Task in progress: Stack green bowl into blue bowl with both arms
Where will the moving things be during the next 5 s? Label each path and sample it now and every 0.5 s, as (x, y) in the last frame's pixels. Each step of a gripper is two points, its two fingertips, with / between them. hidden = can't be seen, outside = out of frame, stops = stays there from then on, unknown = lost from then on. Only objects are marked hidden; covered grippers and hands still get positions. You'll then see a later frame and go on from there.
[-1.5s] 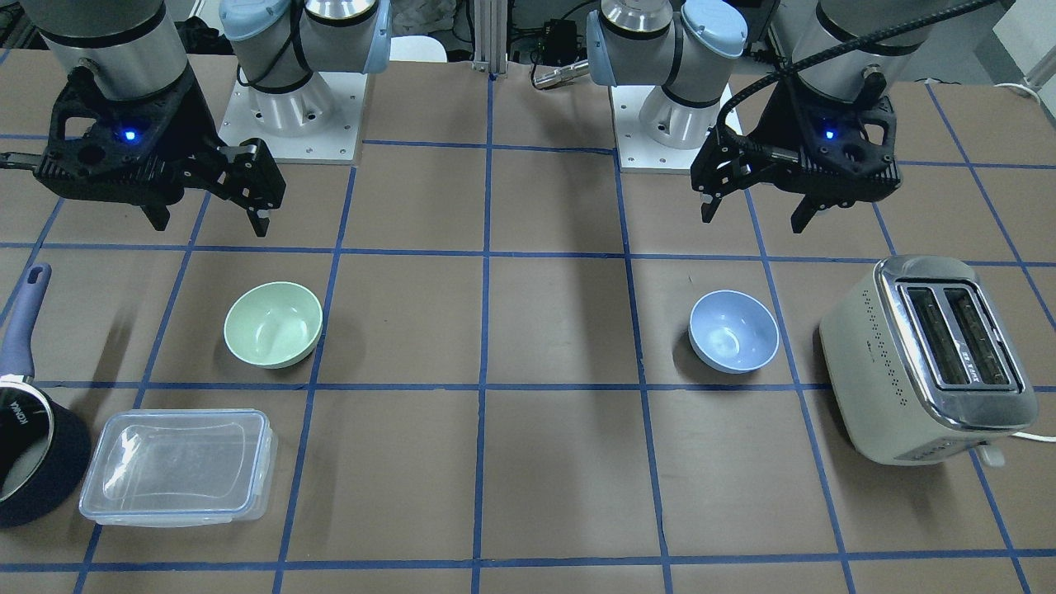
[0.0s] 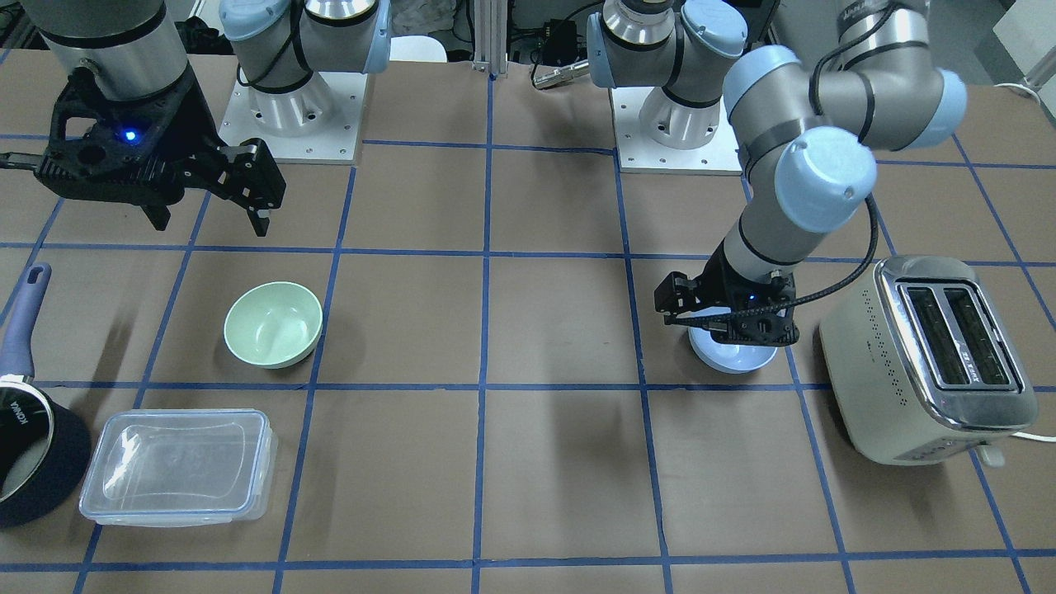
blue bowl: (733, 332) (733, 332) (733, 333) (672, 343) (581, 358) (498, 373) (479, 387) stops
robot's left gripper: (734, 322)/(672, 320) (718, 325)/(666, 325) (698, 334)/(683, 334) (662, 351)/(658, 351) (528, 357)/(524, 358) (452, 376)/(449, 376) (457, 391)/(430, 392) (618, 367)/(548, 359) (762, 283)/(683, 274) (787, 256)/(704, 248) (787, 239)/(705, 231)
robot's right gripper: (261, 230)/(170, 225) (262, 230)/(170, 225) (262, 230)/(171, 224) (261, 229)/(169, 224) (261, 233)/(168, 229) (258, 237)/(164, 233) (262, 240)/(169, 236) (263, 289)/(182, 291) (236, 321)/(168, 327) (259, 329)/(217, 334) (245, 330)/(243, 330)

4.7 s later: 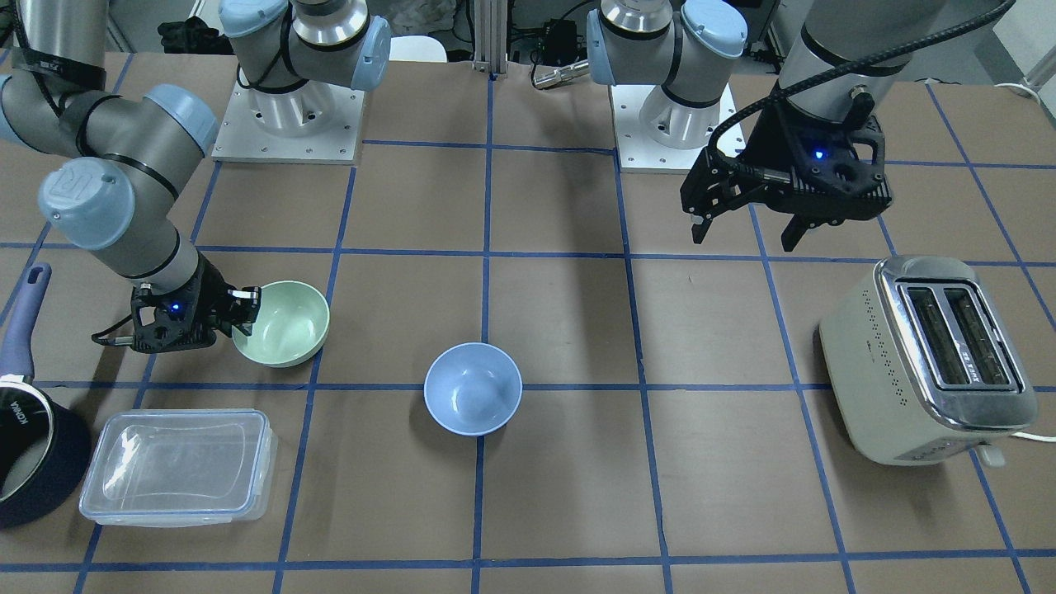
green bowl: (280, 323) (269, 330) (258, 337) (317, 349) (412, 363) (476, 374) (473, 378) stops
robot's left gripper: (785, 249)/(703, 241) (788, 237)/(706, 229) (788, 235)/(706, 228) (788, 234)/(706, 227) (791, 232)/(708, 225) (791, 231)/(709, 225) (791, 231)/(709, 224) (791, 230)/(709, 224) (791, 230)/(708, 223) (792, 228)/(709, 222) (806, 214)/(724, 216)
robot's right gripper: (254, 330)/(231, 333) (243, 331)/(240, 331) (216, 341)/(213, 341) (255, 355)/(253, 355) (405, 364)/(402, 364) (431, 371)/(429, 371) (422, 374)/(417, 374) (433, 378)/(378, 375) (375, 351)/(298, 343) (251, 303)/(158, 303) (248, 272)/(158, 273)

